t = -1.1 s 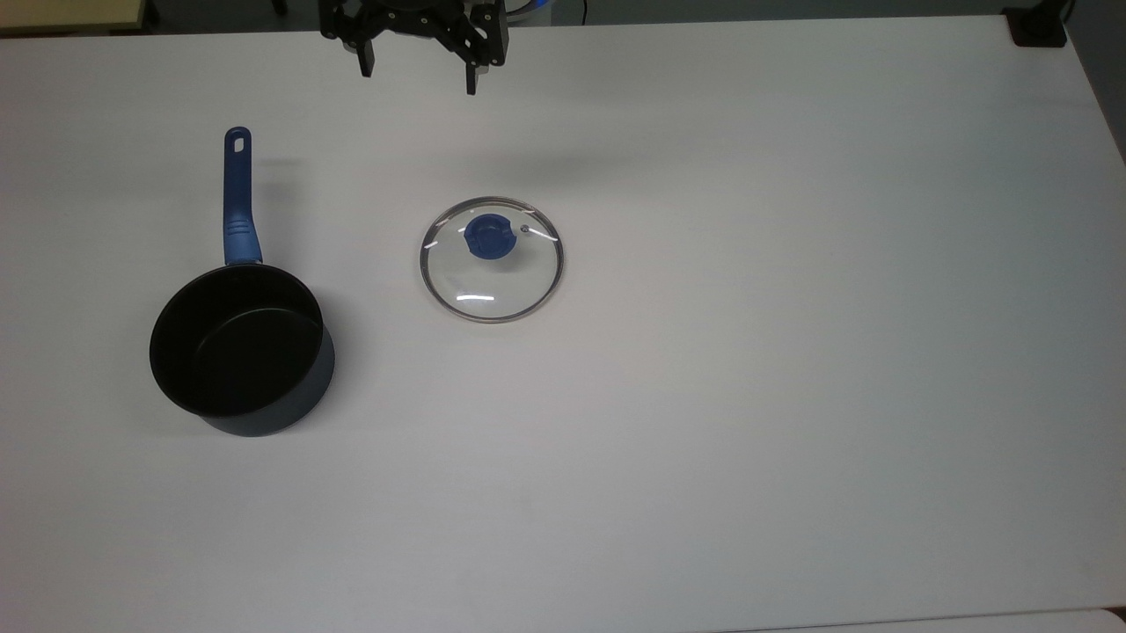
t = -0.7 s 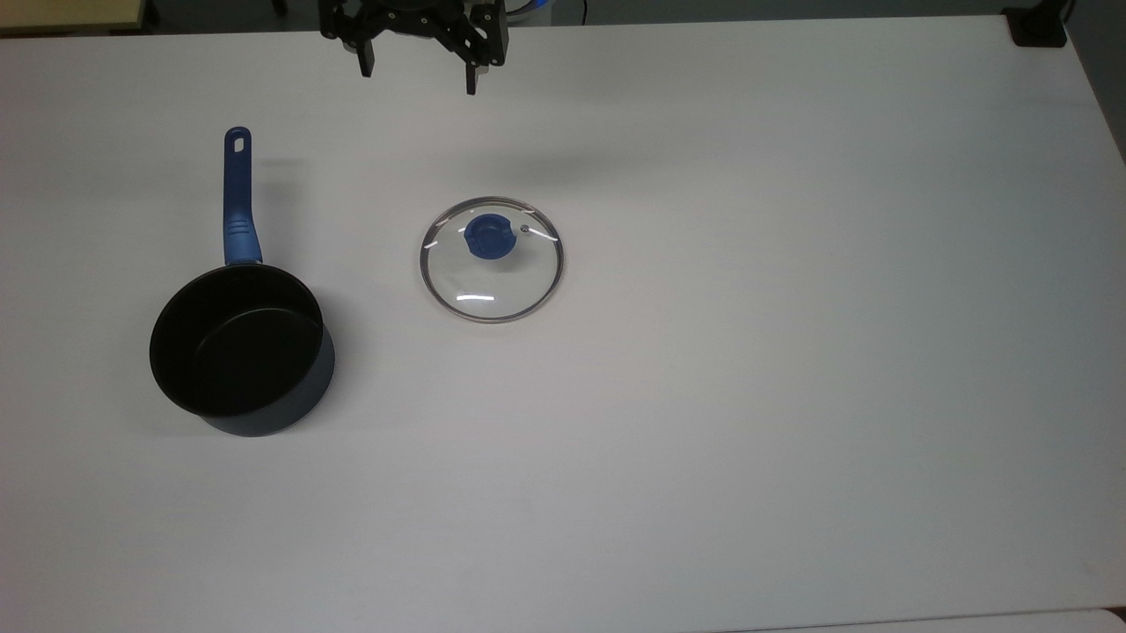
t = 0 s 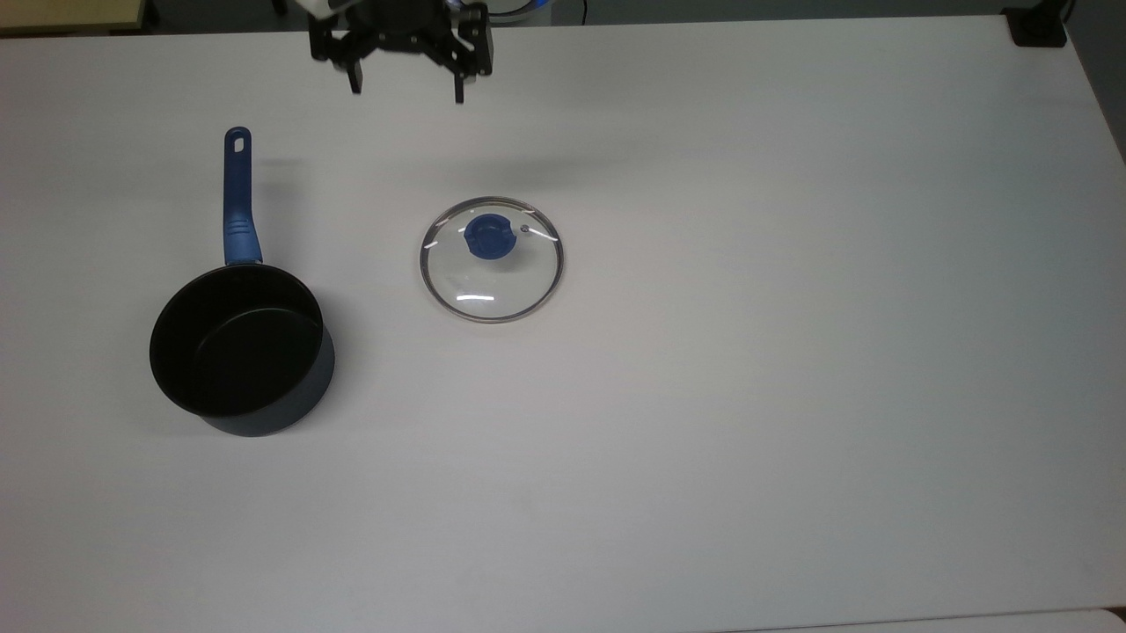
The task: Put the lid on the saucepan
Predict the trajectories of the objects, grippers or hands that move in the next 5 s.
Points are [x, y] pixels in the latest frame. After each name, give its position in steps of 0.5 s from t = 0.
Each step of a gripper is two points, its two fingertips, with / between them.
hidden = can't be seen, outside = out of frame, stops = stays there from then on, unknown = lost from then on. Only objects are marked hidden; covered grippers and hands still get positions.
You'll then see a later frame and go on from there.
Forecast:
glass lid with blue knob: [491, 257] [491, 257] [491, 257] [491, 257] [493, 257] [464, 259] [346, 252] [241, 252] [229, 305] [230, 324] [230, 333]
gripper: [363, 85]/[456, 94] [375, 155]/[461, 156] [410, 214]/[487, 202] [456, 245]/[525, 227] [473, 248]/[518, 236] [443, 247]/[492, 236] [313, 226]/[373, 224] [206, 224]/[267, 223] [199, 278]/[259, 278] [194, 295]/[254, 296] [196, 303]/[256, 303]

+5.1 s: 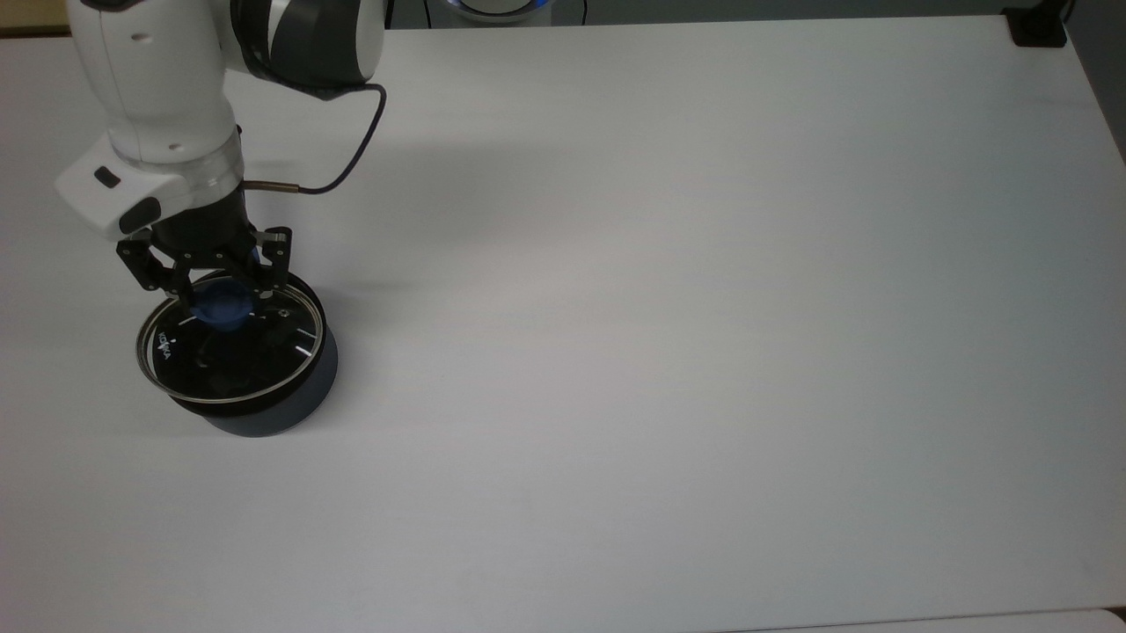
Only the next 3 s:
gripper: [196, 308]/[255, 308] [198, 312]/[257, 313] [182, 306]/[242, 309] [199, 297]/[258, 298] [194, 295]/[266, 297] [171, 283]/[268, 287] [291, 156]/[393, 165]

